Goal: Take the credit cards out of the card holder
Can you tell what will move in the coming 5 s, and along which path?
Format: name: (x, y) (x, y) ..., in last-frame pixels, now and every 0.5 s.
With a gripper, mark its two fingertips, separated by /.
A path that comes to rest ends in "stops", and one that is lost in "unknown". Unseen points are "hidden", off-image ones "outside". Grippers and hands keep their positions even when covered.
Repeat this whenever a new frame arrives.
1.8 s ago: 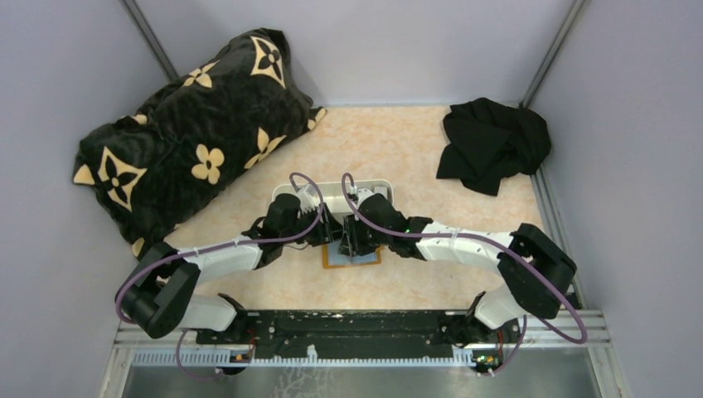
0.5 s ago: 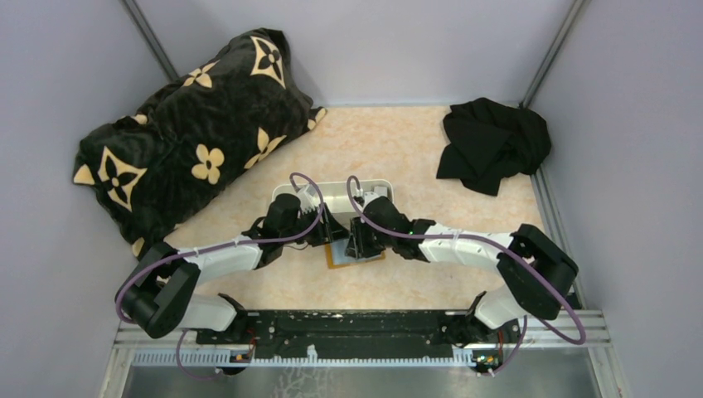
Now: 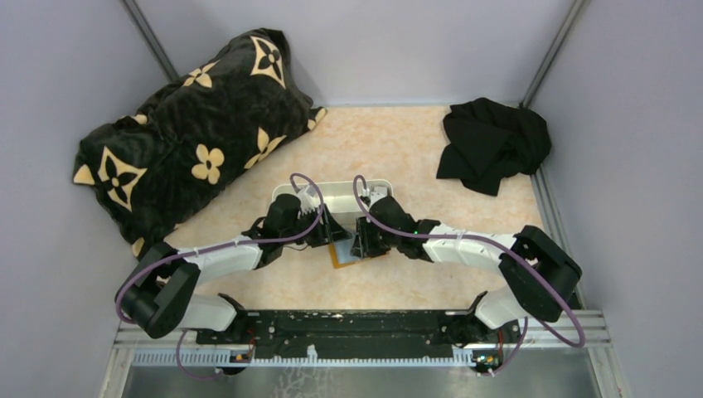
tan card holder with blue sleeves: (357, 246) (358, 245) (358, 245) (359, 245) (359, 245) (360, 245) (365, 244) (366, 244) (367, 244) stops
robot's left gripper: (341, 238)/(351, 236) (340, 237)/(351, 236) (344, 227)/(354, 226) (345, 227)/(355, 226) (348, 230)/(358, 228) (349, 232)/(360, 231) (350, 231)/(361, 230) (351, 233)/(362, 231) (353, 233)/(364, 232) (356, 233)/(367, 232) (368, 233)/(378, 232)
robot's right gripper: (352, 252)/(357, 250) (353, 251)/(358, 250) (354, 251)/(360, 250) (354, 251)/(360, 250) (356, 251)/(361, 250) (356, 250)/(362, 249) (358, 252)/(363, 251) (358, 252)/(363, 251) (358, 252)/(363, 251) (359, 253)/(365, 252) (367, 246)/(373, 245)

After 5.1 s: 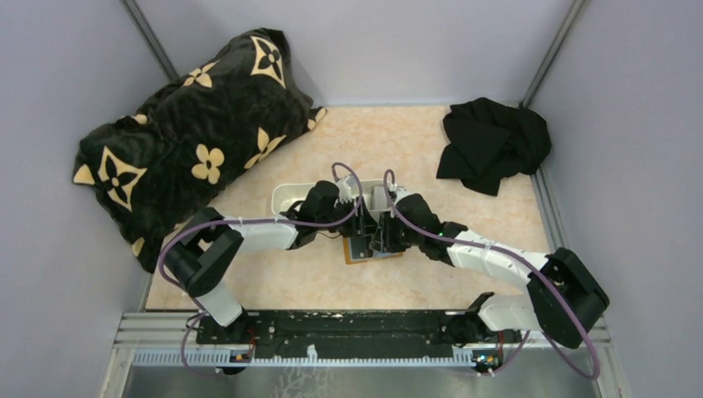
robot's left gripper: (373, 232)/(384, 231) (389, 234)/(400, 234) (358, 234)/(371, 234) (364, 241)/(376, 241) (368, 242)/(380, 241) (379, 246)/(388, 246) (377, 248)/(386, 248) (378, 247)/(387, 247) (381, 246)/(382, 246) (380, 248)/(380, 248) (377, 253)/(377, 253)
robot's right gripper: (371, 245)/(376, 244) (382, 243)/(388, 242) (377, 251)/(380, 251) (385, 247)/(385, 247) (387, 251)/(387, 251) (386, 249)/(386, 249) (396, 249)/(396, 249) (397, 257)/(397, 257) (392, 255)/(392, 255) (401, 256)/(401, 256) (398, 251)/(398, 251)

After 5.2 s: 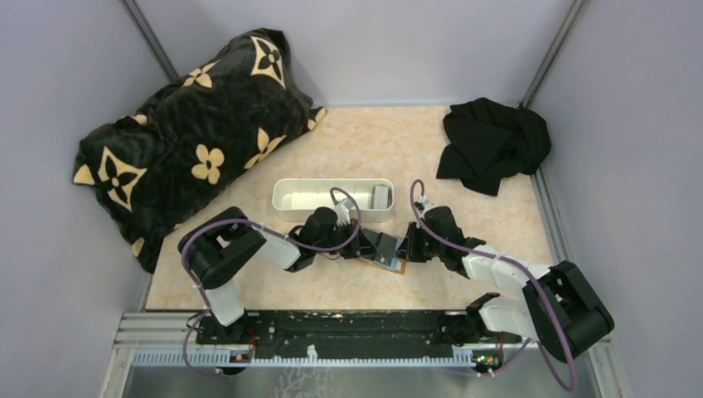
black credit card: (386, 248) (385, 250) (381, 248) (378, 247) (376, 247) (375, 246) (372, 246) (364, 244) (356, 232) (366, 198) (366, 192)
dark grey credit card: (370, 245) (367, 247) (363, 248) stops
robot's left gripper: (378, 252)/(380, 252) (378, 254)/(380, 253) (374, 252)/(377, 252) (378, 251)/(380, 250) (372, 251)/(375, 250) (370, 252)/(372, 252) (369, 251)/(369, 251) (360, 251)/(360, 251) (351, 241)/(351, 241) (368, 190)/(368, 190) (362, 189)/(362, 189)

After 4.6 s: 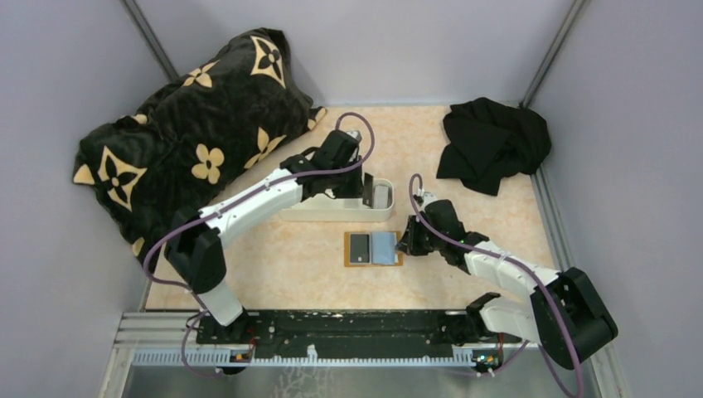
robot's left gripper: (365, 194)/(365, 194) (363, 191)/(363, 191) (367, 196)/(367, 196) (372, 199)/(372, 199) (374, 200)/(374, 200) (376, 204)/(380, 204) (380, 200)/(386, 200) (367, 191)/(373, 192) (357, 248)/(357, 248) (352, 260)/(352, 260) (357, 261)/(357, 261)
robot's right gripper: (396, 247)/(396, 247) (398, 248)/(398, 248) (399, 251)/(399, 251) (402, 257)/(402, 257) (403, 258)/(403, 258) (404, 260)/(404, 260) (403, 260)/(403, 260) (401, 259)/(401, 259) (384, 241)/(384, 241) (368, 240)/(368, 240) (374, 257)/(374, 257)

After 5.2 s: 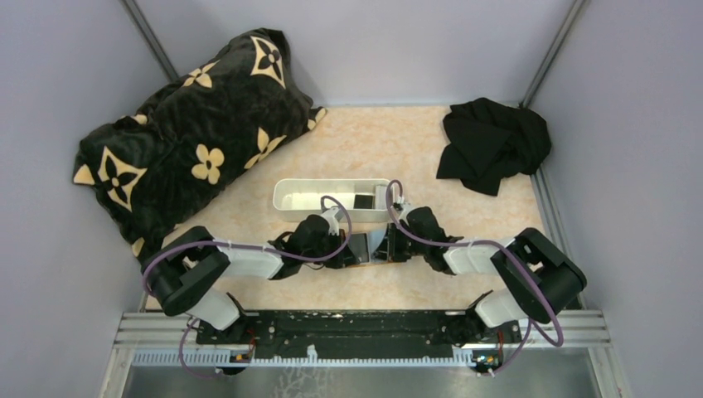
tan card holder with blue sleeves: (372, 247) (371, 245) (370, 245) (371, 245) (372, 244) (377, 242) (381, 240) (380, 239) (379, 239) (375, 234) (376, 232)
robot's right gripper: (372, 256)/(374, 256) (370, 250)/(370, 250) (364, 254)/(367, 253) (362, 253)/(367, 252) (366, 251)/(371, 250) (370, 250)/(377, 249) (373, 246)/(381, 245) (375, 245)/(381, 244) (369, 244)/(376, 243) (364, 242)/(369, 241) (366, 248)/(370, 248)

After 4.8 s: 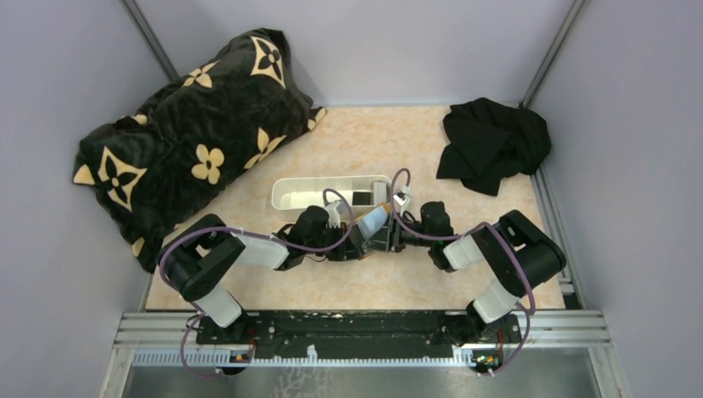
tan card holder with blue sleeves: (372, 229) (383, 239) (389, 243) (393, 245) (394, 246) (394, 246) (394, 244) (393, 243) stops
dark grey credit card: (359, 239) (369, 239) (376, 241) (383, 243) (384, 242) (384, 242) (385, 240) (389, 235) (393, 230) stops
robot's left gripper: (362, 256)/(362, 256) (362, 256)/(362, 256) (363, 256)/(363, 256) (366, 254)/(366, 254) (367, 254)/(367, 254) (367, 254)/(367, 254) (367, 254)/(367, 254) (368, 254)/(368, 254) (364, 253)/(371, 254) (373, 238)/(379, 240) (378, 234)/(383, 236)
robot's right gripper: (363, 246)/(366, 246) (369, 253)/(374, 253) (375, 255)/(378, 255) (381, 254)/(384, 254) (386, 254)/(391, 254) (391, 252)/(391, 252) (393, 252)/(393, 252) (407, 246)/(407, 246) (406, 239)/(406, 239) (401, 238)/(401, 238) (399, 242)/(399, 242)

